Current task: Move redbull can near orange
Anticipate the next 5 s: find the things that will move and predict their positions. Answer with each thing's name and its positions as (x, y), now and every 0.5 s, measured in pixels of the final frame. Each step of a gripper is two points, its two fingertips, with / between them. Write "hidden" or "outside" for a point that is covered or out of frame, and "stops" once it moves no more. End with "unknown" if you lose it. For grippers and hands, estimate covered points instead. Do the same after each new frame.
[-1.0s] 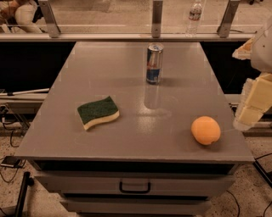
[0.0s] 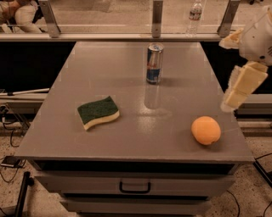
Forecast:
Red Bull can: (155, 64) (155, 64) (155, 64) (155, 64) (155, 64) (155, 64) (157, 65) (161, 66) (165, 67) (176, 76) (187, 84)
robot gripper: (226, 108)/(221, 44) (203, 91)/(199, 33) (187, 83)/(184, 29) (175, 79)/(173, 31) (167, 75)/(168, 35) (160, 73)/(161, 40) (158, 70)/(159, 43) (159, 67)/(160, 46) (160, 64)/(162, 49) (172, 72)/(172, 58) (183, 80)/(183, 68)

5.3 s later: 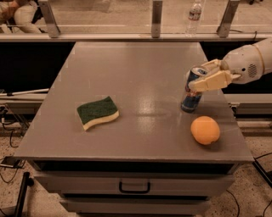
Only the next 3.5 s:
Red Bull can: (194, 89) (195, 90) (200, 94) (200, 95) (199, 97) (199, 98) stops
robot gripper: (191, 86)/(190, 74) (192, 87)/(190, 75) (197, 92)/(193, 79) (197, 92)/(193, 80) (197, 95)/(192, 80) (197, 98)/(189, 80) (203, 101)/(191, 75) (211, 103)/(194, 66)

